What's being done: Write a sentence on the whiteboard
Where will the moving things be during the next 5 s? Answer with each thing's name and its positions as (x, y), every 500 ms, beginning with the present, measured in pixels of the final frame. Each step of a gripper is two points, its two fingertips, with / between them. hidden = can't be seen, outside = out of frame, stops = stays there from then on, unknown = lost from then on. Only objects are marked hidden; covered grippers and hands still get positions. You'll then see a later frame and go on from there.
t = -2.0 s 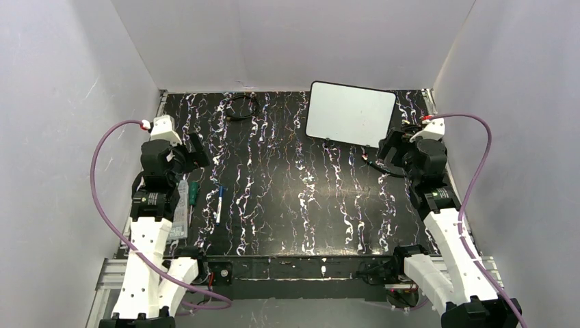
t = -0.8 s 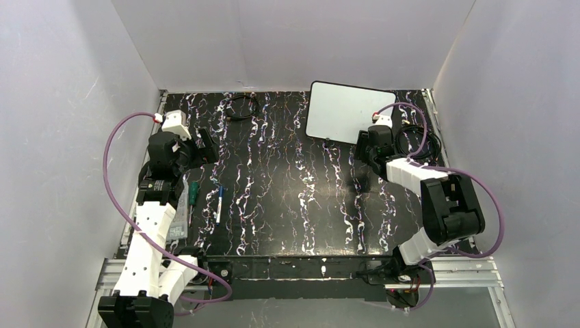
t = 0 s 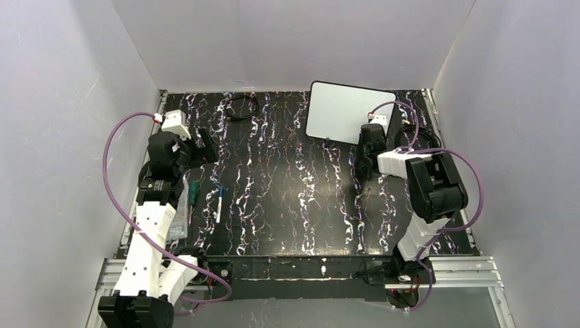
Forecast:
black-framed whiteboard: (351, 114) (351, 114) (351, 114) (337, 122) (313, 141) (299, 159) (299, 164) stops
white marker: (219, 206) (219, 206) (219, 206) (219, 206) (219, 206) (219, 206) (219, 206) (219, 206) (221, 206) (230, 207) (237, 207)
left gripper: (216, 161)/(209, 138) (216, 161)/(209, 138) (216, 161)/(209, 138) (216, 161)/(209, 138) (215, 162)/(208, 139) (218, 176)/(215, 158) (222, 198)/(224, 188) (216, 207)/(224, 202) (218, 212)/(225, 209) (227, 211)/(231, 207) (234, 212)/(238, 206)
right gripper: (360, 156)/(364, 143) (361, 153)/(364, 143) (362, 150)/(364, 143) (352, 154)/(354, 147) (335, 169)/(336, 162) (328, 183)/(328, 176) (328, 190)/(328, 181) (330, 199)/(330, 181) (329, 202)/(331, 182) (307, 207)/(307, 192) (265, 219)/(262, 208)

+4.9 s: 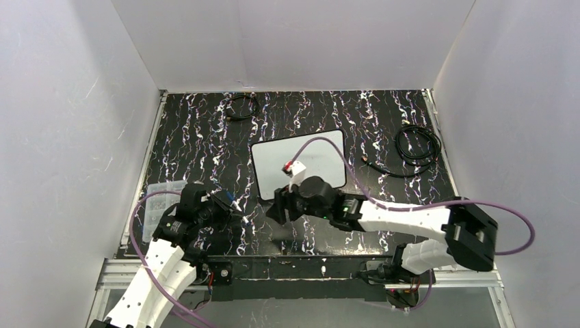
white marker: (237, 207) (238, 205) (239, 206) (241, 205) (248, 203) (273, 195) (281, 222) (287, 230) (292, 230) (298, 228) (302, 227)
blue marker cap: (229, 197) (229, 194) (230, 195) hidden hidden (260, 187) (263, 218) (269, 229) (273, 235) (279, 234) (282, 233)
left gripper: (234, 212)/(237, 207) (236, 210)/(238, 205) (236, 210)/(239, 205) (237, 211)/(240, 204) (238, 209)/(243, 200) (242, 199)/(250, 191) (249, 232)/(260, 221) (265, 247)/(268, 236) (272, 244)/(274, 235) (279, 243)/(280, 234) (284, 243)/(283, 233)
right gripper: (272, 220)/(268, 208) (245, 217)/(246, 206) (245, 217)/(247, 209) (246, 215)/(248, 209) (254, 212)/(256, 207) (284, 206)/(286, 201) (297, 230)/(298, 225) stops

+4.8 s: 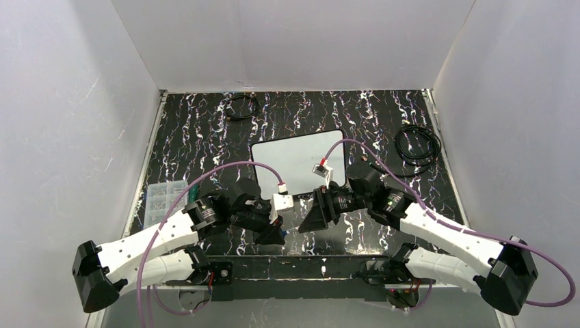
white marker: (302, 227) (303, 227) (304, 227) (305, 227) (306, 227) (311, 213) (316, 199) (324, 189) (331, 189) (332, 185) (319, 180)
blue marker cap: (282, 233) (282, 233) (283, 233) (283, 233) (283, 234) (280, 228) (277, 222) (275, 217) hidden hidden (251, 217)
left gripper: (284, 243)/(283, 233) (285, 243)/(283, 233) (285, 243)/(284, 233) (286, 243)/(284, 233) (286, 244)/(285, 234) (284, 237)/(282, 227) (282, 231)/(279, 221) (269, 225)/(267, 216) (239, 220)/(243, 214) (242, 217)/(244, 209) (241, 185)/(243, 173)
right gripper: (300, 231)/(301, 226) (299, 231)/(300, 226) (299, 231)/(300, 227) (299, 231)/(300, 227) (301, 231)/(302, 227) (309, 216)/(310, 211) (317, 200)/(318, 196) (325, 191)/(325, 186) (330, 191)/(330, 187) (330, 187)/(330, 183) (317, 182)/(317, 178)

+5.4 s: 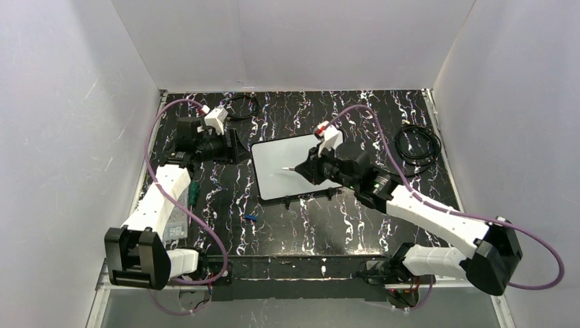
white marker: (299, 169) (277, 164) (275, 163) (274, 163) (273, 162) (273, 158) stops
left gripper: (242, 163)/(249, 155) (250, 161)/(254, 156) stops
right gripper: (295, 171)/(295, 167) (271, 166)/(272, 161) (269, 165)/(270, 160) (268, 165)/(269, 160) (267, 163)/(268, 159) (267, 159)/(268, 156) (267, 156)/(268, 152) (269, 161)/(270, 157) (269, 163)/(270, 158) (270, 164)/(271, 160) (270, 159)/(271, 155)

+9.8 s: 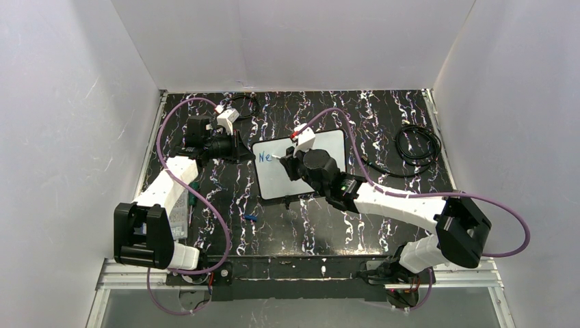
white marker: (285, 160) (285, 164) (286, 163) (287, 161) (291, 165) (291, 164) (292, 159) (298, 155) stops
right gripper: (279, 160)/(281, 157) (280, 164)/(282, 161) (281, 164)/(282, 160) (282, 161)/(283, 157) (285, 165)/(287, 161) (285, 164)/(287, 160) (287, 159)/(289, 155) (293, 155)/(296, 152) (297, 156)/(300, 152) stops

